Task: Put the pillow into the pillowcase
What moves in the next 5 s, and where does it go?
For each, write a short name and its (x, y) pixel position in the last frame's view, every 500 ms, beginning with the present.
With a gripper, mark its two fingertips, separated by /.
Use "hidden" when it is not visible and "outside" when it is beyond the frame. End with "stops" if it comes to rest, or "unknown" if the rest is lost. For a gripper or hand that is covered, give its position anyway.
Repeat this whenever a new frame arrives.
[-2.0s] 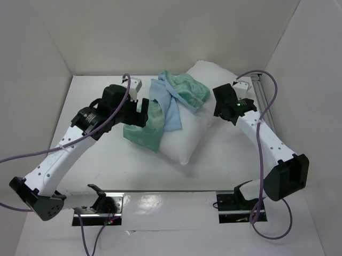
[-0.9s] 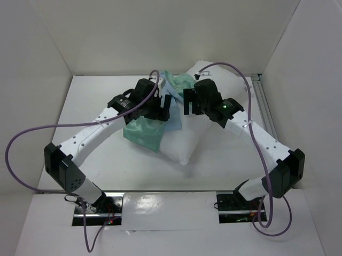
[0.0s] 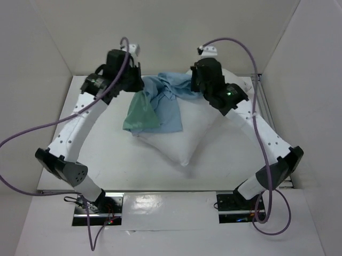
white pillow: (191, 111) (191, 111) (191, 111) (191, 111) (191, 111) (191, 111) (191, 111) (192, 111) (223, 122) (227, 124) (230, 122)
blue pillowcase with green lining: (160, 102) (165, 87) (158, 107) (149, 97) (123, 103) (120, 112) (120, 113) (121, 113) (121, 113) (124, 113) (124, 114)
robot's left gripper: (143, 85)/(143, 85) (81, 45)/(81, 45) (57, 48)/(57, 48) (76, 56)/(76, 56) (67, 75)/(69, 74) (115, 91)/(128, 89) (140, 110)/(152, 110) (156, 109)/(167, 111) (199, 132)/(207, 136) (135, 101)/(146, 99) (100, 125)/(111, 119)
robot's right gripper: (194, 79)/(194, 79) (265, 36)/(265, 36) (278, 40)/(278, 40) (222, 28)/(222, 28) (175, 30)/(191, 30) (199, 81)/(218, 84) (186, 138)/(204, 141) (213, 109)/(228, 118) (234, 97)/(250, 107) (187, 129)/(198, 128) (203, 137)/(218, 139)

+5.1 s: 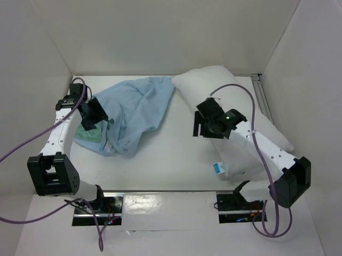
blue pillowcase with green lining: (124, 114) (124, 114) (131, 109) (143, 100) (161, 122) (161, 122) (161, 122) (160, 121) (153, 119) (144, 127) (145, 134)
robot's left gripper: (97, 127)/(108, 120) (93, 130)/(104, 122) (96, 119)/(96, 119) (91, 105)/(91, 105) (100, 130)/(112, 119) (108, 120)/(119, 111) (114, 113)/(126, 106) (119, 109)/(119, 109) (86, 95)/(86, 95) (75, 99)/(84, 91) (122, 105)/(128, 104)
robot's right gripper: (196, 134)/(212, 136) (133, 149)/(148, 145) (143, 135)/(143, 135) (184, 83)/(184, 83) (193, 90)/(209, 91) (158, 126)/(176, 119) (131, 162)/(146, 151) (136, 162)/(141, 158) (156, 133)/(156, 133) (148, 180)/(149, 178) (180, 122)/(187, 121)

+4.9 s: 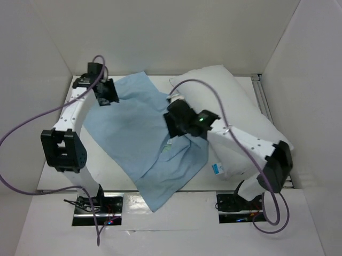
white pillow: (231, 122) (231, 122) (231, 122) (231, 122) (227, 122) (210, 119) (205, 134) (205, 148) (208, 146) (211, 139) (218, 134)
blue pillowcase with green lining: (145, 134) (145, 134) (145, 134) (145, 134) (147, 131) (142, 128) (137, 122) (133, 118) stops
robot's left gripper: (110, 104)/(118, 101) (158, 136)/(171, 140) (156, 139)/(164, 143) (158, 132)/(158, 132) (145, 111)/(145, 111) (138, 102)/(138, 102) (133, 93)/(133, 93) (133, 98)/(133, 98) (129, 108)/(129, 108) (135, 113)/(135, 113) (136, 114)/(136, 114)
robot's right gripper: (170, 132)/(181, 128) (206, 109)/(224, 112) (215, 104)/(234, 108) (207, 92)/(225, 94) (209, 97)/(209, 97) (213, 103)/(213, 103) (198, 139)/(201, 137) (159, 132)/(175, 123) (161, 138)/(161, 138) (172, 111)/(172, 111) (176, 101)/(176, 101)

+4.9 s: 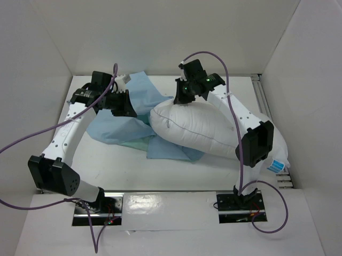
white pillow: (219, 133) (211, 141) (211, 142) (213, 139) (223, 133) (228, 130) (231, 130) stops
blue pillowcase with green lining: (136, 118) (133, 116) (132, 117) (132, 116) (135, 114) (138, 113) (140, 114) (143, 120) (146, 123) (146, 123) (145, 120)
robot's left gripper: (136, 116)/(136, 116) (136, 111)/(136, 111) (130, 114)/(140, 111) (128, 131)/(137, 127) (148, 133)/(152, 131) (156, 146)/(166, 144) (165, 147)/(165, 147) (167, 178)/(172, 179) (151, 145)/(167, 146) (157, 144)/(170, 145) (158, 136)/(158, 136)
robot's right gripper: (176, 102)/(176, 102) (167, 120)/(167, 120) (154, 135)/(173, 126) (166, 145)/(166, 145) (184, 113)/(184, 113) (187, 112)/(187, 112) (192, 108)/(192, 108) (192, 108)/(192, 108) (192, 114)/(192, 114) stops

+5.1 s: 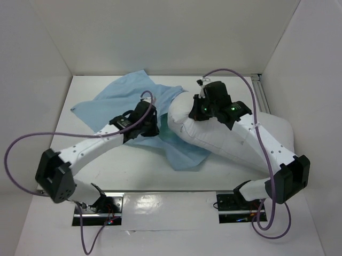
white pillow: (231, 132) (225, 136) (220, 136) (211, 137) (211, 137) (211, 137) (210, 137) (210, 138) (210, 135) (210, 132) (207, 141)
blue pillowcase with green lining: (145, 119) (138, 117) (135, 119) (128, 124) (127, 125) (127, 125) (127, 125) (129, 125) (134, 126) (140, 127) (150, 133)
robot's left gripper: (158, 132)/(158, 132) (159, 142)/(159, 142) (159, 140)/(159, 140) (147, 144)/(162, 147) (138, 116)/(151, 114) (143, 118)/(149, 117) (154, 104)/(154, 104) (156, 121)/(156, 121) (163, 114)/(163, 114) (179, 106)/(179, 106) (168, 120)/(178, 120)
robot's right gripper: (190, 116)/(190, 116) (175, 125)/(175, 125) (171, 124)/(171, 124) (161, 132)/(161, 132) (161, 132)/(161, 132) (161, 132)/(161, 132) (162, 131)/(162, 131) (158, 124)/(171, 123) (188, 111)/(206, 111) (196, 106)/(196, 106) (188, 126)/(188, 126)

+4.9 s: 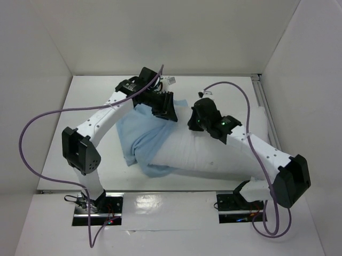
white pillow: (207, 141) (207, 141) (207, 141) (203, 143) (209, 144) (211, 143) (211, 142) (211, 141) (211, 139) (210, 134) (209, 128)
blue pillowcase with green lining: (150, 133) (146, 132) (145, 133) (146, 129) (149, 124) (156, 116) stops
robot's left gripper: (174, 120)/(177, 120) (153, 93)/(165, 92) (158, 106)/(158, 106) (180, 97)/(180, 97) (178, 101)/(188, 101) (132, 126)/(146, 126) (136, 150)/(150, 148) (148, 145)/(148, 145) (146, 142)/(146, 142) (156, 121)/(156, 121) (168, 140)/(168, 140)
robot's right gripper: (189, 123)/(189, 123) (186, 124)/(186, 124) (186, 124)/(186, 124) (178, 127)/(178, 127) (192, 115)/(192, 115) (198, 110)/(198, 110) (196, 108)/(196, 108) (185, 101)/(204, 101) (165, 138)/(176, 129) (183, 88)/(183, 88) (172, 107)/(172, 107)

